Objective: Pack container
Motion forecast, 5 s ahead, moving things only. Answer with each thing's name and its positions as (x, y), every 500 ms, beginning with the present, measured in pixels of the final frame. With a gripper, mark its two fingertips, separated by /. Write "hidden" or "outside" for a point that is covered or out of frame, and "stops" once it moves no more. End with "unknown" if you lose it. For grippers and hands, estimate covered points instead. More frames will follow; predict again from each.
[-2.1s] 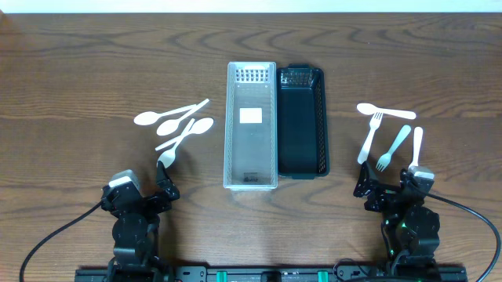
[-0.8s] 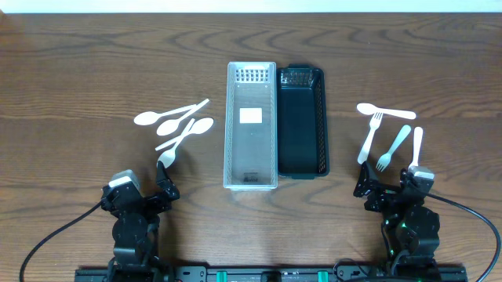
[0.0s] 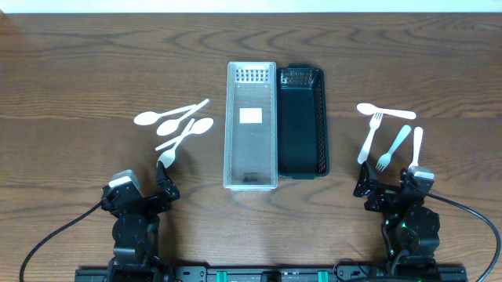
white plastic fork: (416, 154) (416, 154) (416, 154) (416, 154) (416, 154) (416, 154) (416, 154) (416, 152) (419, 134) (350, 109) (293, 129)
robot's left gripper: (122, 176)/(159, 164) (122, 176)/(159, 164) (130, 173)/(167, 164) (118, 152)/(161, 144) (122, 129)/(168, 123) (124, 135)/(169, 130) stops
robot's right gripper: (365, 164)/(401, 170) (365, 164)/(401, 170) (346, 171)/(380, 168) (360, 142)/(403, 140) (395, 113)/(436, 122) (411, 133)/(444, 146) (411, 149)/(430, 156) (415, 151)/(419, 153) (419, 136)/(422, 138) (330, 101)/(333, 101) (289, 125)/(304, 125)

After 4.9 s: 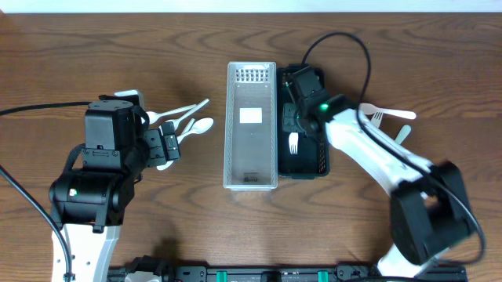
mint green plastic fork: (393, 148) (393, 148) (393, 148) (393, 148) (395, 149) (397, 121) (349, 125) (310, 129) stops
robot's right gripper: (294, 120)/(297, 120) (332, 88)/(363, 92) (409, 128)/(433, 142) (389, 140)/(407, 150) (396, 148)/(396, 148) (392, 117)/(392, 117) (311, 120)/(312, 120) (308, 113)/(330, 113) (385, 113)/(409, 121) (364, 130)/(382, 136) (370, 139)/(371, 139)

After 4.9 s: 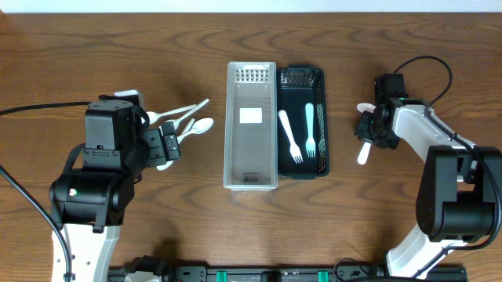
white plastic fork: (370, 138) (359, 109) (331, 105) (299, 124) stops
white wide-handled spoon: (386, 111) hidden hidden (386, 111) (386, 111) (387, 112) (395, 115) stops
robot's right gripper: (368, 137)/(373, 139) (374, 127)/(376, 128) (320, 104)/(323, 104) (288, 119)/(313, 115) (386, 71)/(413, 71) (374, 99)/(388, 88) (379, 110)/(391, 97) (381, 112)/(391, 102) (380, 106)/(396, 93) (384, 113)/(398, 97) (391, 116)/(405, 102)

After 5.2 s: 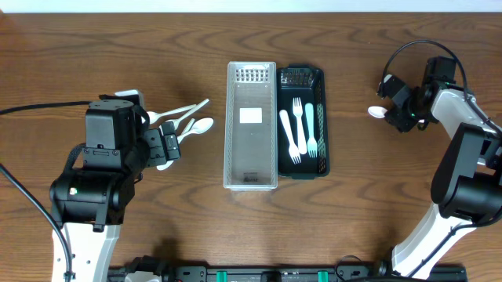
white wide-handled spoon: (397, 116) (395, 123) (380, 135) (347, 135) (307, 127) (293, 124) stops
white thin-handled spoon: (185, 134) (185, 134) (185, 134) (185, 134) (185, 134) (185, 134) (185, 134) (185, 134) (185, 134) (188, 139) (191, 144)
robot's left gripper: (125, 135)/(170, 130) (125, 135)/(170, 130) (125, 135)/(170, 130) (125, 135)/(170, 130) (125, 135)/(170, 130) (125, 135)/(170, 130) (136, 142)/(179, 138) (158, 126)/(186, 131) (177, 117)/(194, 132) (186, 133)/(197, 144) (194, 140)/(195, 140)
robot's right gripper: (389, 119)/(401, 106) (390, 121)/(396, 118) (384, 140)/(384, 140) (353, 107)/(353, 108) (303, 112)/(303, 112) (296, 101)/(322, 103) (407, 103)/(446, 125) (408, 116)/(447, 139) (407, 122)/(445, 144) stops

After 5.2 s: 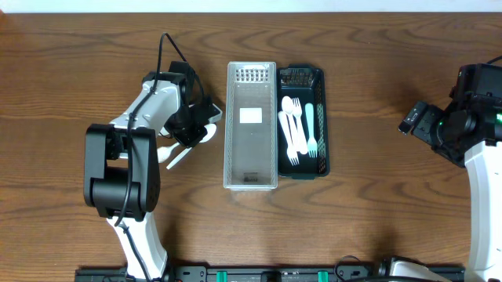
white thin-handled spoon: (192, 146) (194, 150) (210, 145) (234, 133) (253, 142) (258, 156) stops
white thin-handled spoon: (175, 145) (175, 145) hidden hidden hidden hidden (175, 145) (175, 145) (175, 144) (183, 138) (214, 127)
robot's left gripper: (194, 142)/(195, 142) (195, 144)/(195, 145) (195, 131)/(196, 132) (217, 110)/(218, 111) (248, 133)/(262, 135) (183, 120)/(208, 121) (170, 125)/(185, 133) (168, 135)/(180, 145) (172, 143)/(178, 147) (177, 158)/(177, 158) (220, 116)/(221, 116)

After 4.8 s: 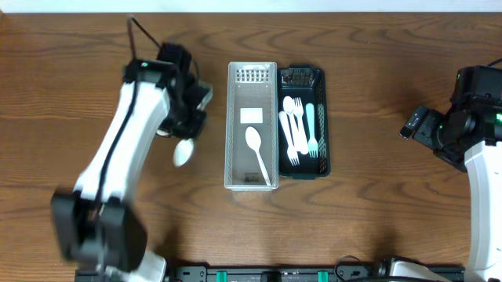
white thin-handled spoon: (193, 131) (247, 122) (253, 148) (252, 155) stops
white thin-handled spoon: (183, 118) (183, 118) hidden (183, 118) (183, 118) (183, 118) (183, 118) (184, 128) (187, 134) (220, 136) (259, 140)
robot's left gripper: (192, 133)/(192, 134) (256, 124)/(257, 124) (227, 119)/(260, 126) (154, 92)/(184, 92) (171, 113)/(188, 122) (174, 108)/(188, 120) (176, 109)/(188, 121) (184, 121)/(189, 126) (186, 140)/(186, 140) (238, 118)/(239, 118) (244, 130)/(259, 132)

